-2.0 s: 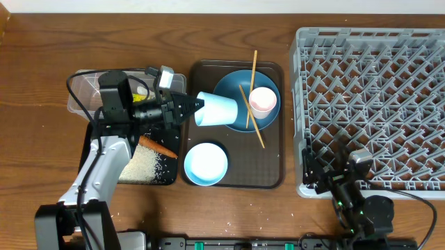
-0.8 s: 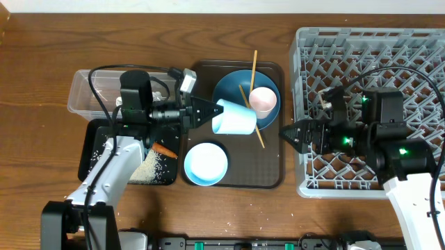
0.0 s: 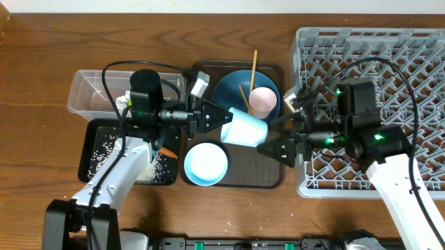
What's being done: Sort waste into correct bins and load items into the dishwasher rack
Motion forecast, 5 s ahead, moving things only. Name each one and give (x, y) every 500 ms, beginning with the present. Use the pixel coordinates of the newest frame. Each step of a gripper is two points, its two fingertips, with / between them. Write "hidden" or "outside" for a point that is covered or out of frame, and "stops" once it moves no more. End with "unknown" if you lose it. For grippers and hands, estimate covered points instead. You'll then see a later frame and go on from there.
light blue cup: (244, 128) (242, 127) (240, 125) (240, 121) (261, 125) (286, 131) (305, 135) (316, 138) (328, 141) (333, 143) (331, 144)
left gripper: (234, 115)/(232, 118) (233, 113)/(232, 118) (232, 112)/(232, 118) (233, 110)/(233, 121) (234, 109)/(235, 121) (235, 109)/(236, 120) (235, 108)/(236, 119) stops
right gripper: (257, 148)/(270, 124) (251, 144)/(266, 119) (246, 140)/(261, 115) (247, 135)/(262, 110) (265, 137)/(280, 116) (287, 142)/(303, 125) (304, 146)/(318, 130) (314, 149)/(326, 131) (324, 152)/(334, 131) (328, 153)/(338, 132) (327, 154)/(337, 133)

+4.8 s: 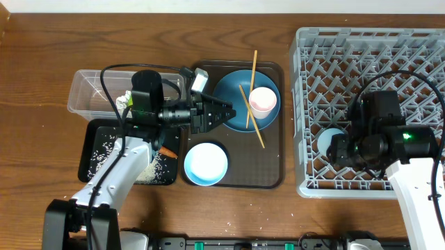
light blue cup: (332, 143) (329, 147) (321, 152) stops
left gripper: (234, 106)/(236, 114) (234, 106)/(236, 114) (234, 105)/(238, 114) (243, 105)/(248, 113) (249, 98)/(247, 113) (254, 98)/(250, 116) (259, 101)/(254, 120) (257, 102)/(253, 121) (255, 103)/(252, 122) (258, 104)/(254, 121) (255, 105)/(253, 113)
right gripper: (327, 153)/(338, 132) (325, 156)/(334, 135) (320, 163)/(327, 133) stops

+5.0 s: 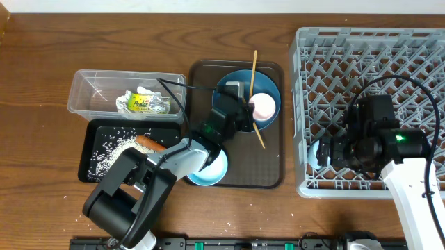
pink cup: (262, 107) (264, 105) (254, 97) (237, 101) (237, 107) (241, 115) (251, 125) (261, 135) (259, 131) stops
left gripper: (254, 105)/(253, 112) (253, 103)/(252, 109) (241, 93)/(239, 98) (223, 95)/(221, 99) (224, 99)/(223, 103) (229, 105)/(228, 108) (242, 112)/(240, 116) (254, 120)/(252, 124) (251, 118)/(250, 125) stops
right gripper: (318, 163)/(325, 133) (318, 163)/(325, 133) (318, 163)/(325, 133) (316, 162)/(324, 133) (306, 154)/(317, 131) (294, 150)/(308, 130) (279, 150)/(295, 131) (265, 151)/(282, 132) (264, 147)/(281, 129) (263, 145)/(281, 125) (261, 145)/(280, 123)

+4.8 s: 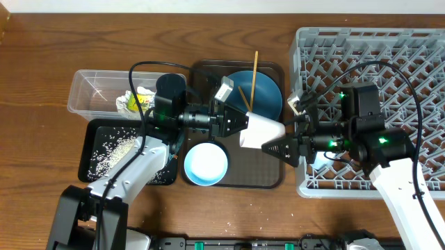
pink cup: (262, 131) (259, 128) (257, 125) (278, 125) (324, 132) (351, 139) (362, 144) (368, 150) (363, 156) (364, 156) hidden
left gripper: (250, 116)/(250, 128) (250, 115)/(251, 128) (251, 114)/(252, 128) (253, 114)/(256, 128) (255, 114)/(257, 128) (255, 114)/(257, 129) (255, 114)/(257, 129) (255, 114)/(257, 129) (249, 108)/(252, 125) (235, 96)/(240, 115) (208, 75)/(214, 98)
right gripper: (261, 147)/(280, 125) (261, 143)/(279, 121) (262, 140)/(279, 118) (282, 138)/(298, 119) (323, 142)/(337, 126) (346, 146)/(359, 130) (353, 148)/(366, 131) (357, 149)/(372, 130) (346, 140)/(361, 118) (326, 127)/(337, 107) (270, 118)/(283, 104)

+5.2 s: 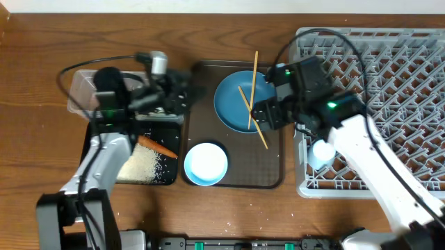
wooden chopstick: (253, 117) (253, 117) (253, 117) (253, 117) (253, 117) (252, 118) (251, 118) (273, 106) (304, 89) (327, 93) (327, 97)
left gripper: (200, 68)/(206, 92) (168, 71)/(182, 82) stops
right gripper: (252, 115)/(264, 103) (244, 117)/(260, 110) (246, 120)/(261, 114) (246, 121)/(261, 115) (248, 121)/(260, 116) (249, 121)/(257, 117) (250, 120)/(255, 118) (272, 109)/(277, 107) (302, 93)/(307, 92) (324, 95)/(330, 94) (329, 97)/(338, 97)

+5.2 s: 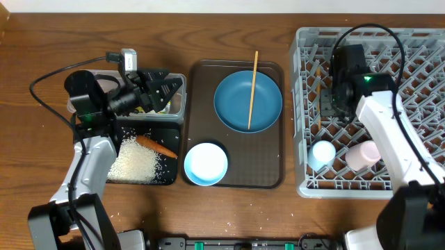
wooden chopstick: (253, 90) (253, 90) (253, 90) (253, 90) (254, 82) (279, 70) (326, 70) (347, 78) (337, 89) (333, 94) (330, 99)
right gripper: (324, 98)/(337, 97) (296, 97)/(308, 96) (267, 95)/(280, 96) (246, 94)/(257, 95) (252, 88)/(257, 88) (277, 78)/(283, 78) (324, 79)/(329, 79) (345, 84)/(350, 84) (335, 92)/(340, 92) (329, 93)/(337, 93) (323, 93)/(335, 93)

